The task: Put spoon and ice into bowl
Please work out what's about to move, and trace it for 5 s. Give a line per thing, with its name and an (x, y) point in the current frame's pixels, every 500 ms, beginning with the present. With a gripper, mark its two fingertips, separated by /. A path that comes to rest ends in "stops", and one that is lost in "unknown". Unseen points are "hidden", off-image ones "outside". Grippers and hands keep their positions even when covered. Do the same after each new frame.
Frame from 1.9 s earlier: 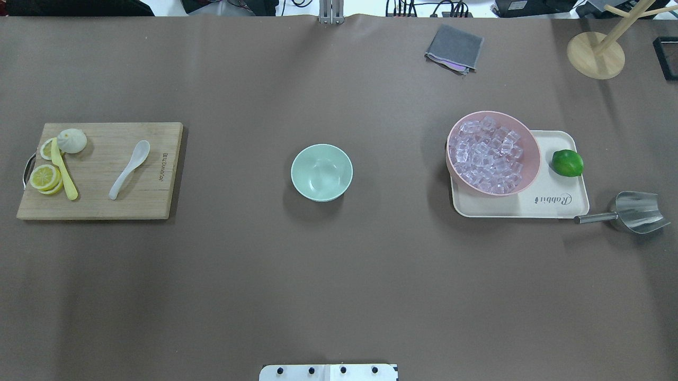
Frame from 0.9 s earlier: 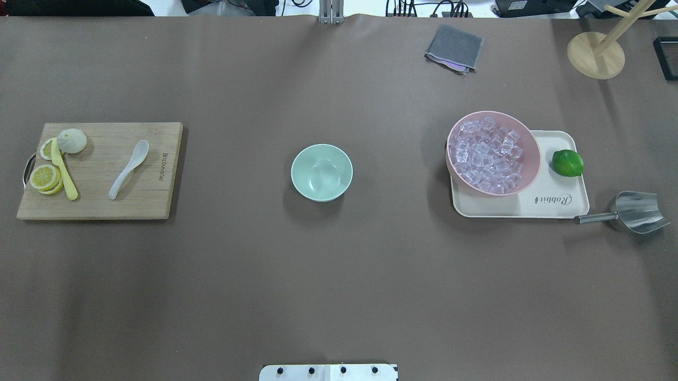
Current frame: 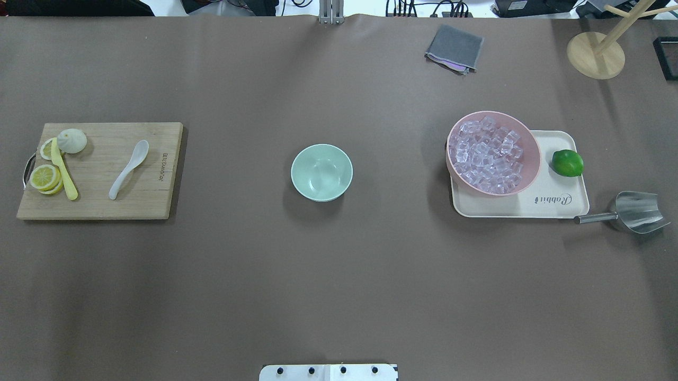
white ceramic spoon: (130, 167) (130, 167) (130, 167) (130, 167) (130, 167) (131, 167) (143, 164) (216, 158) (297, 162) (326, 171) (322, 186)
robot's left gripper: outside outside outside/(4, 163) (77, 149)/(100, 159) (111, 162)/(131, 172) (120, 173)/(137, 183) (134, 176)/(139, 179) (218, 165)/(223, 167) (301, 174)/(307, 175) (324, 181)/(330, 182) (319, 177)/(335, 179)
robot's right gripper: outside outside outside outside (677, 157)/outside (660, 156)/outside (651, 153)/outside (590, 144)/(627, 137) (528, 145)/(566, 139) (504, 147)/(542, 141) (491, 151)/(528, 150)

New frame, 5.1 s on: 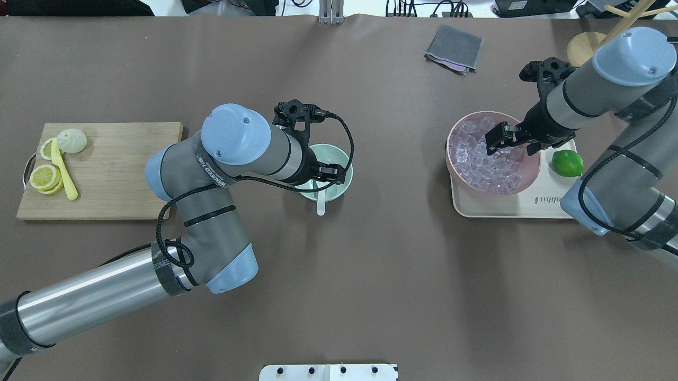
clear ice cube: (484, 168) (484, 168) (484, 168) (484, 168) (484, 167) (445, 142) (356, 155) (328, 164) stops
robot's left gripper: (315, 176)/(337, 179) (302, 169)/(339, 173) (301, 168)/(338, 173) (300, 169)/(337, 173) (298, 170)/(334, 173) (250, 151)/(285, 157) (134, 136)/(166, 148) (98, 140)/(130, 153) (68, 133)/(102, 144) outside/(13, 143) outside
robot's right gripper: (490, 152)/(527, 152) (481, 159)/(515, 168) (477, 164)/(503, 173) (476, 169)/(494, 176) (478, 167)/(488, 171) (445, 137)/(455, 142) (355, 153)/(366, 159) (321, 163)/(335, 171) (370, 146)/(407, 164) (509, 118)/(548, 128) (650, 134)/outside

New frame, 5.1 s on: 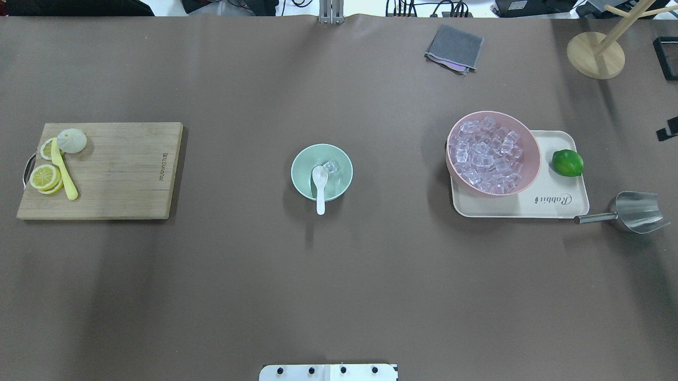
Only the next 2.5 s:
robot's right gripper: (661, 137)/outside outside stops

